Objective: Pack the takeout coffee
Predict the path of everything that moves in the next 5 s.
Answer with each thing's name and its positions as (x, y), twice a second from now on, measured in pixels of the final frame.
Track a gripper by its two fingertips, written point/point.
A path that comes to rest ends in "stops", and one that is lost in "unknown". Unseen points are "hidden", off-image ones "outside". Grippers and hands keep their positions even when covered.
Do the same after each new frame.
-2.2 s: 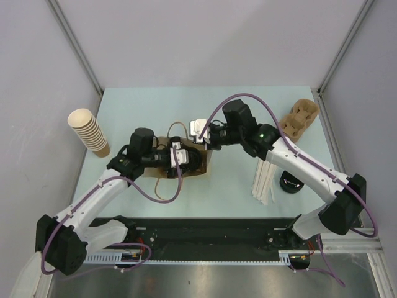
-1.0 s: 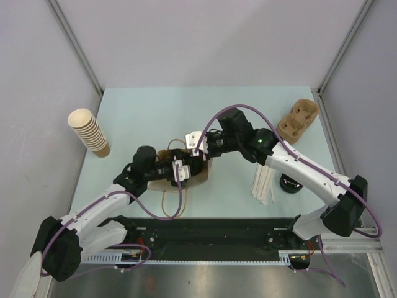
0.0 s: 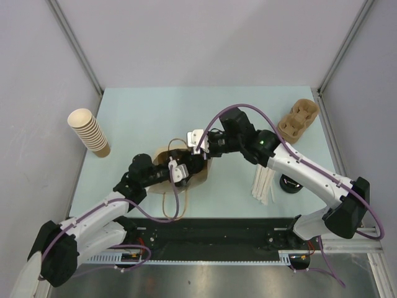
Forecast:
brown paper bag: (180, 170) (183, 166) (184, 163) (184, 160) (186, 163) (189, 158) (190, 154) (192, 150) (194, 146) stops
coffee cup with black lid: (194, 164) (197, 161) (200, 159) (202, 158) (203, 159) (205, 157) (203, 155) (202, 152) (203, 148) (205, 145) (205, 145)
robot's left gripper: (189, 153)/(195, 172) (193, 148)/(199, 167) (197, 147)/(202, 167) (198, 148)/(204, 167) (198, 151)/(203, 170) (201, 148)/(205, 168) (202, 150)/(206, 168) (203, 149)/(208, 165) (205, 146)/(211, 161) (206, 145)/(212, 159) (208, 145)/(214, 159)
robot's right gripper: (194, 149)/(194, 149) (198, 143)/(198, 143) (197, 143)/(197, 143) (198, 142)/(198, 142) (200, 144)/(200, 144) (201, 143)/(201, 143) (202, 137)/(202, 137) (204, 134)/(204, 134) (207, 130)/(207, 130) (210, 126)/(210, 126) (212, 125)/(212, 125)

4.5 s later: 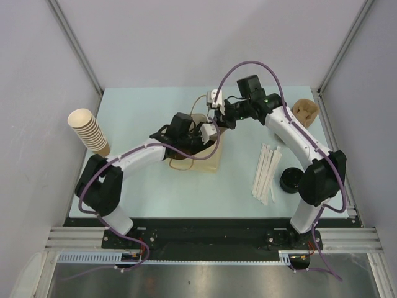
brown paper bag: (195, 144) (196, 144) (196, 144) (195, 143) (195, 144) (195, 144) (195, 144) (195, 145) (196, 145) (199, 144) (202, 139)
coffee cup with black lid: (205, 145) (205, 145) (205, 145) (204, 146) (204, 147) (205, 148) (206, 148) (206, 148) (207, 148) (213, 148) (215, 148)
robot's left gripper: (206, 145)/(213, 159) (208, 144)/(214, 159) (205, 144)/(212, 158) (201, 143)/(211, 158) (199, 140)/(210, 157) (200, 140)/(210, 157) (201, 137)/(210, 155) (201, 132)/(211, 150) (198, 121)/(208, 139) (190, 105)/(204, 122) (173, 90)/(192, 101)
robot's right gripper: (210, 126)/(210, 126) (212, 125)/(212, 125) (211, 126)/(211, 126) (211, 126)/(211, 126) (211, 127)/(211, 127) (211, 128)/(211, 128) (211, 128)/(211, 128) (211, 129)/(211, 129) (214, 128)/(214, 128) (217, 123)/(217, 123) (220, 117)/(220, 117)

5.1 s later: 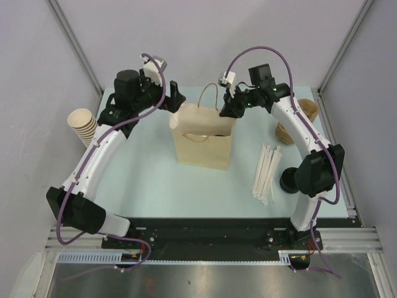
white wrapped straw: (270, 173) (270, 173) (270, 173) (270, 173) (270, 173) (270, 173) (270, 173) (270, 171) (269, 165) (267, 130) (231, 81)
robot's left gripper: (165, 89)/(185, 97) (151, 88)/(171, 93) (146, 100)/(166, 103) (145, 111)/(164, 113) stops
robot's right gripper: (220, 115)/(220, 114) (219, 103)/(226, 94) (267, 115)/(281, 113) (272, 151)/(278, 152) (276, 154)/(280, 155) (275, 158)/(278, 159) (273, 157)/(276, 158) (272, 157)/(272, 157) (273, 151)/(273, 151) (273, 125)/(273, 125) (236, 48)/(236, 48)

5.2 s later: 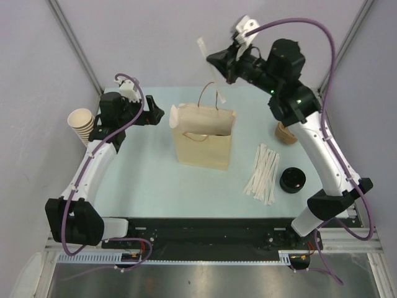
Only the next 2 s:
white wrapped straw: (212, 70) (201, 109) (201, 131) hidden hidden
robot's left gripper: (144, 111)/(163, 112) (141, 110)/(160, 111) (140, 111)/(159, 112) (140, 114)/(159, 115) (136, 104)/(157, 106)
robot's right gripper: (209, 56)/(209, 56) (193, 99)/(193, 99) (198, 121)/(199, 119) (199, 111)/(209, 98) (239, 80)/(261, 71)

